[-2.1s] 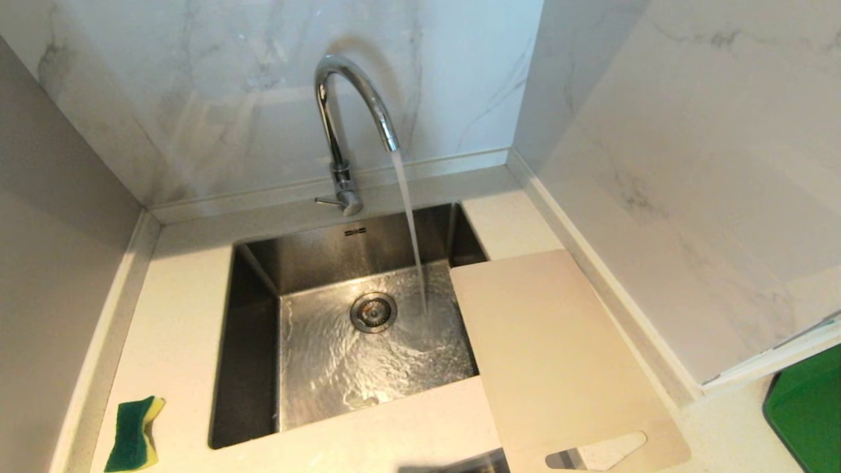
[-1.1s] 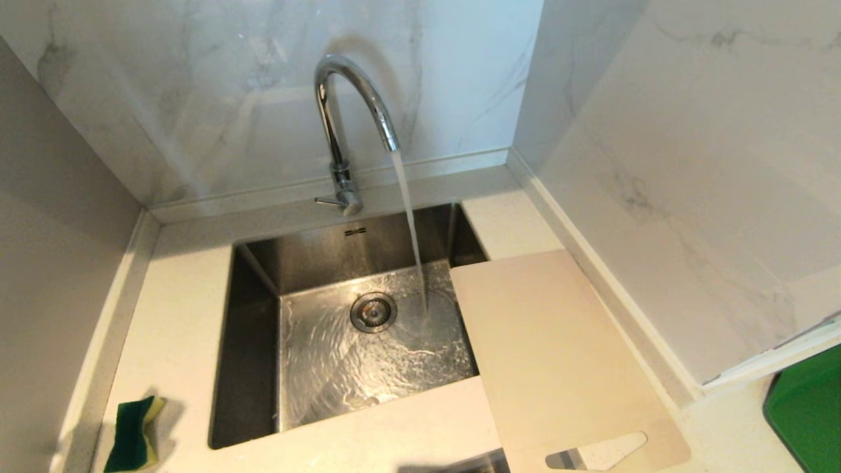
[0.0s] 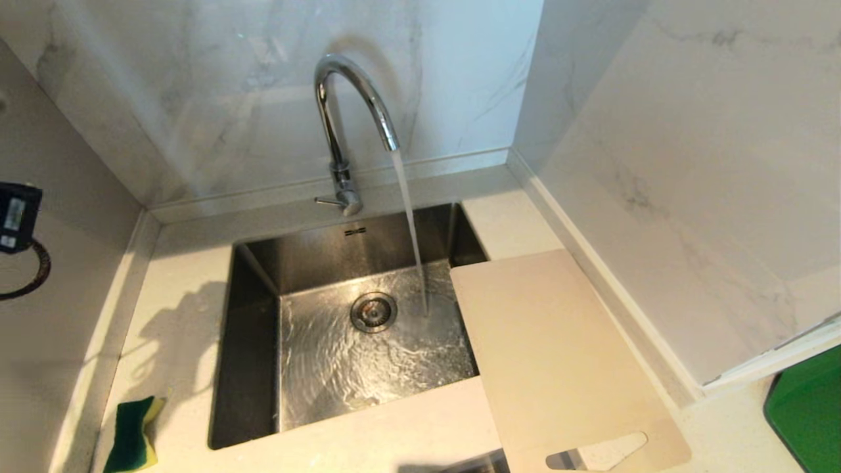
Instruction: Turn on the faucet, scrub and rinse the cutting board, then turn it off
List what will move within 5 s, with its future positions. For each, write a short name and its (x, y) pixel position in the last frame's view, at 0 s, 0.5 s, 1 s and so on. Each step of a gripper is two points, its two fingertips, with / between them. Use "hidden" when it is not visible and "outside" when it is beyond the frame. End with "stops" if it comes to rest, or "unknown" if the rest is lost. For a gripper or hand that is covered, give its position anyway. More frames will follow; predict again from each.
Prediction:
robot's left gripper: (19, 196)/(21, 197) (140, 174)/(142, 174) (266, 215)/(267, 215) (316, 214)/(317, 214) (337, 198)/(338, 198) (346, 214)/(346, 214) (332, 208)/(332, 208) (323, 204)/(323, 204) (328, 225)/(329, 224) (343, 229)/(343, 228) (345, 208)/(345, 208)

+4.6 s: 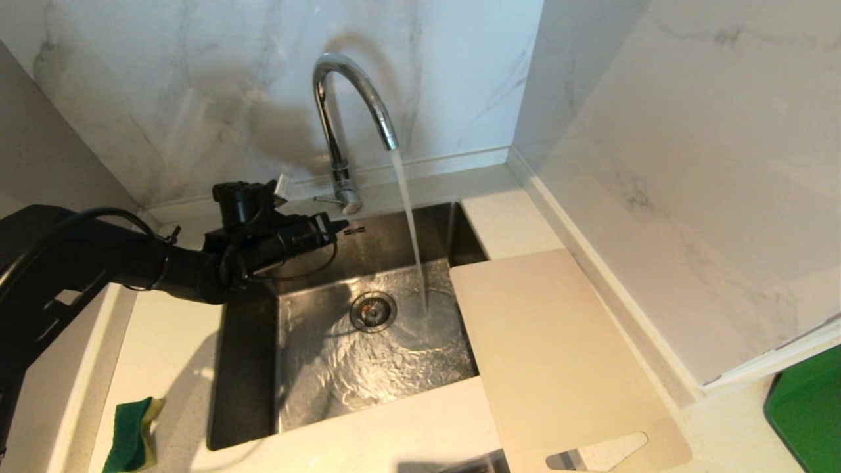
robot's left gripper: (344, 225)/(344, 225) (346, 206)/(346, 206) (350, 207)/(350, 207) (343, 203)/(344, 203) (335, 195)/(336, 194) (333, 195)/(333, 194) (327, 195)/(328, 195) (324, 191)/(324, 191) (298, 160)/(299, 160) (186, 173)/(187, 172) outside

